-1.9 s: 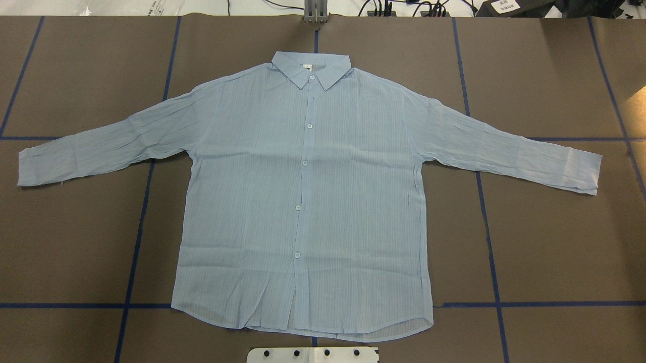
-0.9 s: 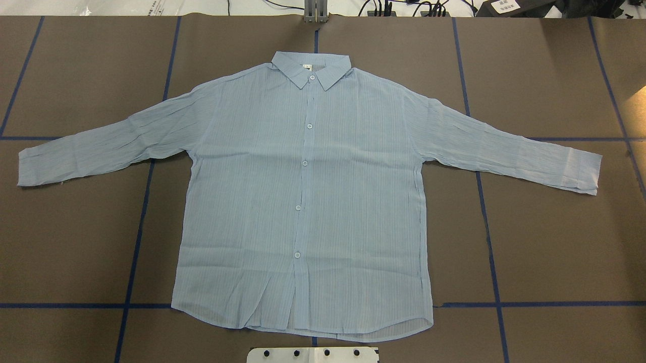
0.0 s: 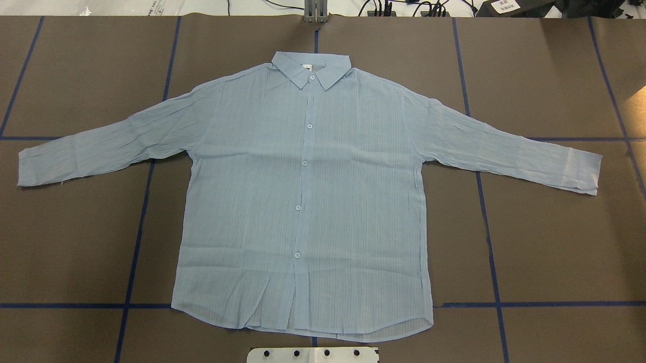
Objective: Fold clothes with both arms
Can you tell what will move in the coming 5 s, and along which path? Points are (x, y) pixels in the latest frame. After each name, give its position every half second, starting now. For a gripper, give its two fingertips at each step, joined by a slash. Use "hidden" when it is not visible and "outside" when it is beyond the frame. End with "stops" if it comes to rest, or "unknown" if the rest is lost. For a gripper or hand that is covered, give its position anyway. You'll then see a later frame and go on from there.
robot's right gripper: outside outside outside (606, 167)/(638, 165) (586, 174)/(616, 171) (584, 180)/(610, 177) (580, 183)/(603, 181) (582, 184)/(599, 182) (583, 185)/(596, 183) (587, 184)/(591, 184) (585, 176)/(586, 176)

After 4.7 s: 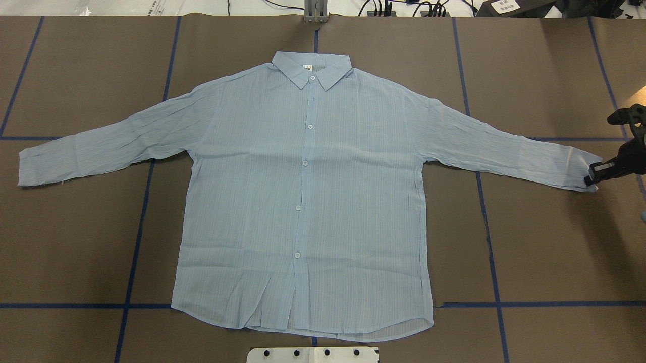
light blue button-up shirt: (307, 193) (302, 193) (296, 193) (288, 194) (281, 195) stops
robot's right gripper: (587, 182)/(589, 182) (579, 165)/(580, 165) (519, 123)/(520, 123) (408, 102)/(409, 101) (320, 109)/(321, 108) (277, 120)/(278, 120) (257, 124)/(259, 123) (248, 130)/(252, 128) (227, 132)/(259, 121) (251, 126)/(289, 118) (335, 119)/(375, 113)

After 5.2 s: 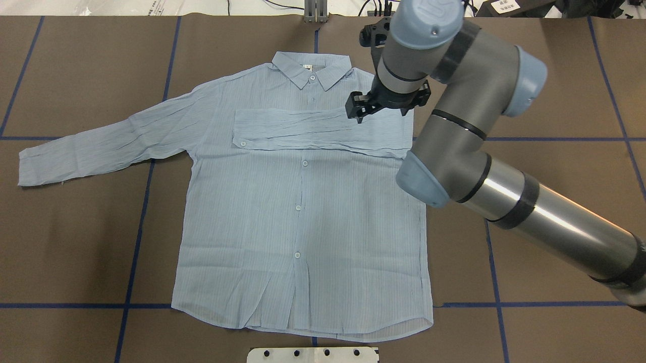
light blue button-up shirt: (278, 196) (278, 196) (278, 196) (278, 196) (278, 196) (278, 196) (278, 196) (278, 196) (279, 196) (283, 196) (292, 197)
robot's left gripper: outside outside/(24, 163) outside/(32, 173) (12, 182)/(37, 175) (13, 181)/(35, 175) (12, 182)/(33, 176) (15, 182)/(29, 178) (22, 180)/(23, 180) (26, 176)/(26, 176) (53, 150)/(53, 150) (138, 109)/(138, 109)
robot's right gripper: (360, 119)/(400, 112) (396, 121)/(437, 111) (397, 121)/(438, 111) (397, 121)/(438, 111) (397, 121)/(437, 112) (396, 122)/(437, 112) (396, 122)/(437, 112) (396, 122)/(437, 112) (398, 122)/(439, 113) (416, 132)/(457, 123) (435, 139)/(478, 130)

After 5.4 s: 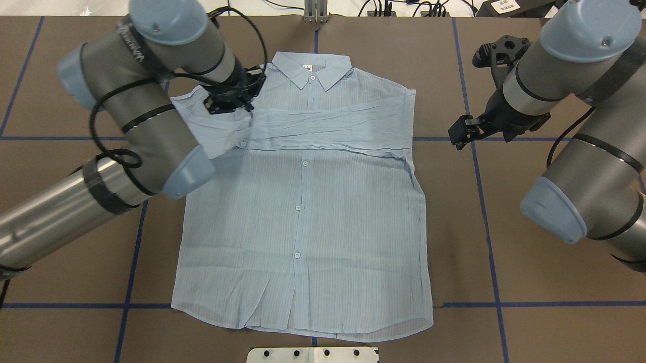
robot's left gripper: (249, 107)/(249, 107) (319, 117)/(319, 116) (326, 129)/(327, 129) (342, 136)/(342, 136) (348, 141)/(348, 141) (359, 175)/(373, 165) (328, 181)/(361, 161) (283, 188)/(320, 169) (238, 199)/(279, 184) (219, 204)/(260, 191) (208, 207)/(249, 195)
robot's right gripper: (458, 145)/(502, 138) (463, 144)/(507, 136) (463, 144)/(507, 136) (464, 144)/(508, 137) (464, 145)/(508, 137) (469, 143)/(512, 136) (476, 145)/(520, 138) (458, 172)/(502, 168) (428, 227)/(470, 228) (410, 267)/(451, 269) (405, 285)/(446, 285)

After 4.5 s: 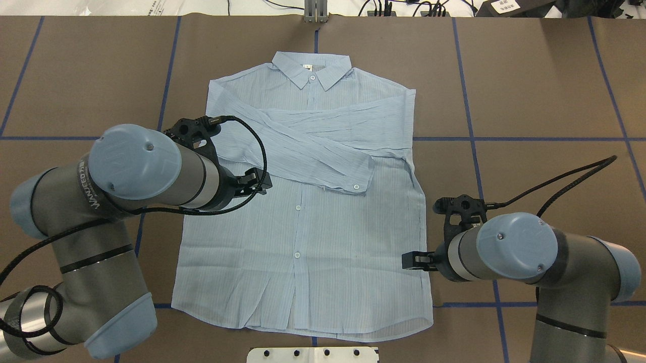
robot's left gripper: (219, 204)/(260, 190) (208, 207)/(249, 195) (207, 208)/(248, 196) (207, 210)/(249, 198) (208, 212)/(250, 199) (208, 212)/(250, 200) (209, 212)/(251, 200) (209, 212)/(250, 200) (207, 213)/(248, 201) (181, 233)/(222, 221) (166, 283)/(206, 271)
robot's right gripper: (411, 266)/(452, 268) (405, 284)/(446, 284) (405, 295)/(445, 295) (407, 304)/(447, 303) (413, 309)/(447, 308) (416, 315)/(446, 314) (420, 319)/(445, 318) (426, 320)/(437, 320) (428, 319)/(428, 319) (422, 311)/(422, 311) (417, 307)/(417, 307)

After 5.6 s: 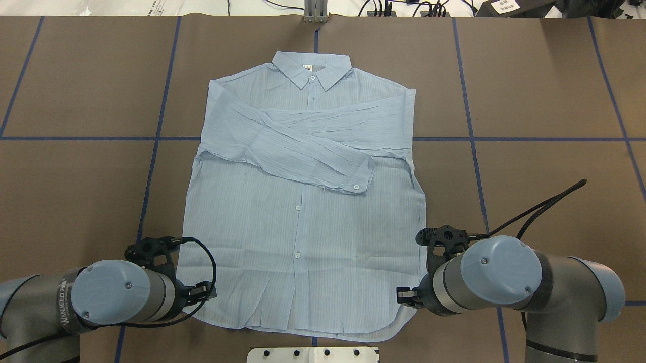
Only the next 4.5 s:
light blue button-up shirt: (307, 202) (307, 202) (307, 202) (307, 202) (307, 201) (306, 200) (305, 198) (304, 191) (303, 184) (301, 178)
robot's left gripper: (170, 306)/(206, 296) (167, 307)/(203, 297) (167, 306)/(201, 297) (170, 305)/(198, 297) (176, 302)/(193, 298) (178, 302)/(192, 298) (185, 298)/(185, 298) (176, 278)/(177, 278) (172, 266)/(173, 266) (177, 275)/(178, 275)
robot's right gripper: (415, 302)/(416, 302) (416, 300)/(416, 300) (417, 300)/(417, 300) (417, 299)/(417, 299) (418, 297)/(418, 297) (419, 296)/(419, 296) (420, 285)/(420, 285) (423, 257)/(423, 257) (430, 239)/(430, 239) (436, 228)/(436, 228)

